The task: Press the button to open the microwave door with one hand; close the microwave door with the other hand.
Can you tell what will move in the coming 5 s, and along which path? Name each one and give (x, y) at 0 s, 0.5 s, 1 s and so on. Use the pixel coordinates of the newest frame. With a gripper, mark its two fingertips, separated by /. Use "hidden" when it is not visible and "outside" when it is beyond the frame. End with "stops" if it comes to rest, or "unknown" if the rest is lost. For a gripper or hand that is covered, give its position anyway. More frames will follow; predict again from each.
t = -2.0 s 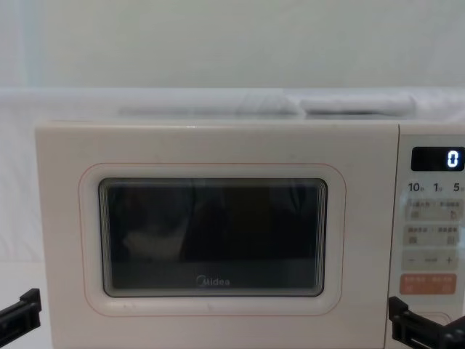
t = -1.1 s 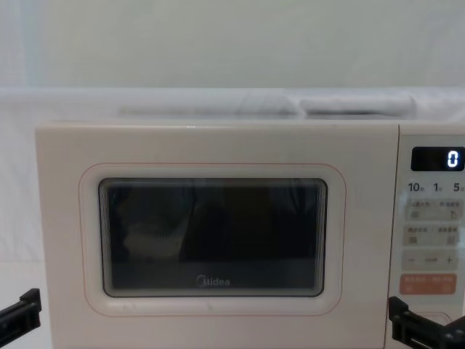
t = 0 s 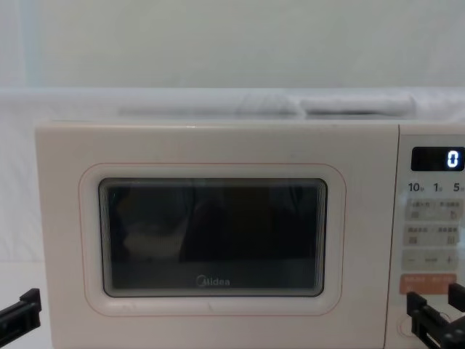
right gripper: (412, 302)/(453, 293) (415, 314)/(444, 308) (419, 326)/(435, 323) (421, 334)/(429, 333) (421, 334)/(429, 333) (421, 335)/(429, 334) (421, 333)/(429, 332) (422, 329)/(430, 329) (422, 326)/(430, 325) (416, 325)/(424, 324) (410, 323)/(418, 323)

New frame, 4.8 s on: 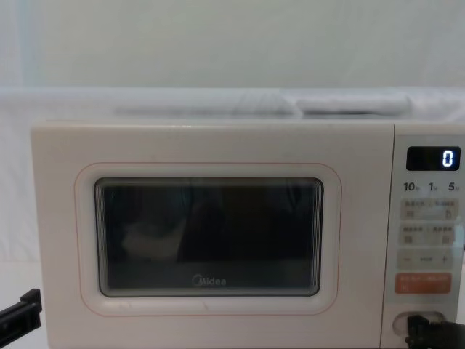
cream microwave door: (212, 236) (212, 236) (217, 254) (214, 268) (199, 275) (193, 278) stops

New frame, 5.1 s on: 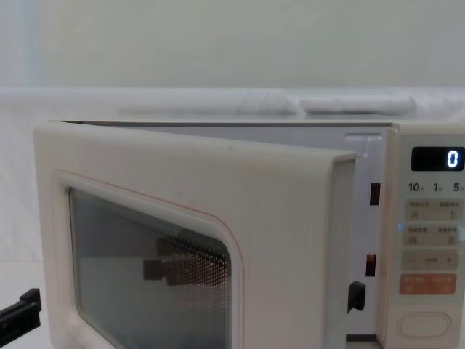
cream microwave door: (193, 278) (193, 278) (193, 278) (193, 278) (193, 278) (193, 278) (193, 278) (193, 278) (207, 271) (221, 265) (231, 257)
left gripper: (36, 298)/(0, 298) (36, 298)/(0, 298) (35, 297)/(0, 297) (40, 273)/(0, 273) (64, 227)/(0, 228) (76, 203)/(11, 203) (57, 194)/(29, 193) (70, 187)/(62, 185) (116, 180)/(107, 179) (161, 173)/(153, 172) (203, 177)/(193, 177)

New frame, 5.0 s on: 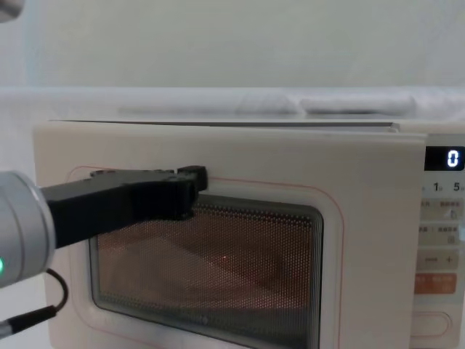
cream microwave door: (231, 257) (230, 250) (227, 244) (223, 240) (220, 238) (218, 237) stops
left gripper: (203, 177)/(193, 177) (209, 169)/(200, 168) (211, 160)/(203, 159) (211, 155)/(202, 154) (209, 157)/(200, 156) (209, 158)/(199, 157) (209, 159)/(199, 158) (199, 150)/(190, 150) (152, 156)/(143, 156) (105, 187)/(81, 185) (85, 245)/(26, 244)

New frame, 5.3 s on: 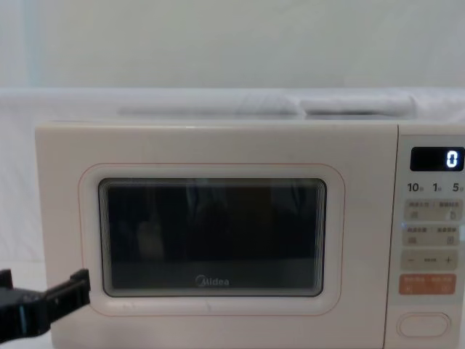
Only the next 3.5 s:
left gripper: (84, 279)/(6, 280) (101, 312)/(19, 313) (107, 323)/(25, 323) stops

